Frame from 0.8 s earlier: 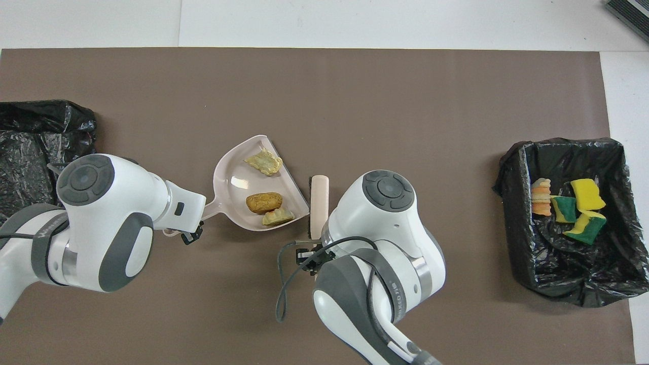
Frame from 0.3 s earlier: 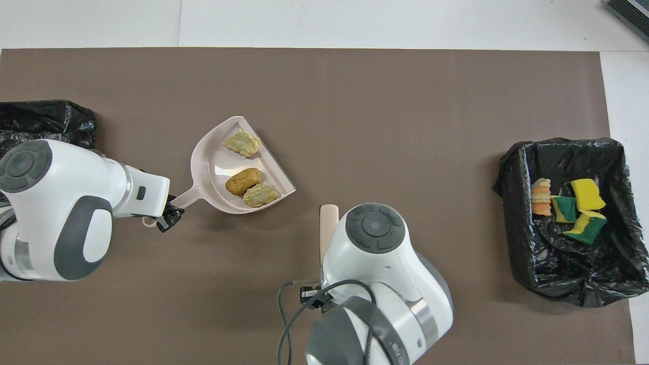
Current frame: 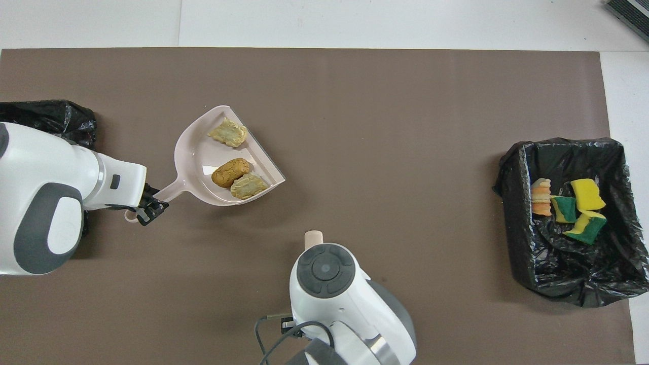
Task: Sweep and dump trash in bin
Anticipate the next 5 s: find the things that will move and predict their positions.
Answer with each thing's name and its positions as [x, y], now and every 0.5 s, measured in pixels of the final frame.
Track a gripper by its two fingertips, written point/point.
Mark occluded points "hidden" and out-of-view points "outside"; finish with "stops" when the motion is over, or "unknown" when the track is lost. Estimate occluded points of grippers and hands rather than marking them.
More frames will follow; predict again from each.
pale pink dustpan: [218, 162] [137, 133] [32, 128] [1, 161] hidden hidden hidden [0, 137] [40, 128] [185, 134] [223, 134]
beige hand brush: [315, 290] [303, 312] stops
brown nugget: [230, 171] [151, 141] [44, 135] hidden hidden hidden [36, 138] hidden hidden hidden hidden
yellowish dumpling: [228, 133] [143, 100] [34, 95] hidden hidden [19, 124] [19, 124] hidden hidden hidden hidden
yellowish dumpling: [248, 186] [174, 153] [69, 141] [2, 170] hidden hidden [11, 173] hidden [11, 173] hidden hidden
robot's left gripper: [156, 201]/[148, 191] [86, 187]/[76, 177] outside outside outside outside outside outside outside [156, 194]/[139, 190] [272, 198]/[258, 196]
robot's right gripper: [323, 342]/[311, 343] [312, 347]/[299, 348] [334, 323]/[293, 326] [394, 274]/[348, 280] [460, 228]/[416, 242] [524, 198]/[479, 216] [587, 163]/[536, 174] [618, 159]/[562, 162] [625, 177]/[569, 176] [622, 184]/[566, 184] [623, 184]/[566, 184]

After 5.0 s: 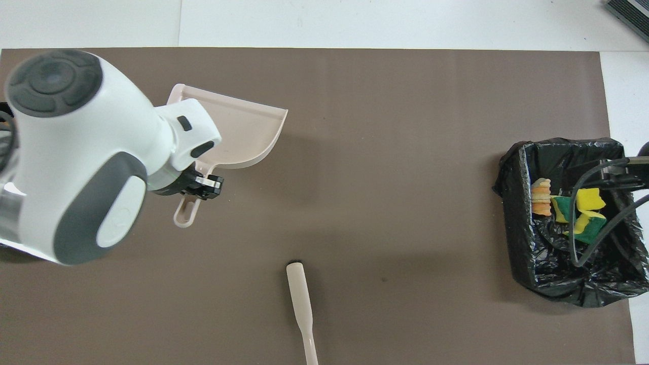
pale pink dustpan: [225, 134] [313, 155] [312, 165] stops
robot's left gripper: [280, 198]/[265, 196] [313, 204]/[300, 203] [317, 211]/[302, 211] [305, 201]/[265, 204] [228, 174]/[185, 174] [132, 175]/[87, 168] [65, 188]/[7, 177] [44, 206]/outside [52, 190]/outside [55, 192]/outside [50, 193]/outside

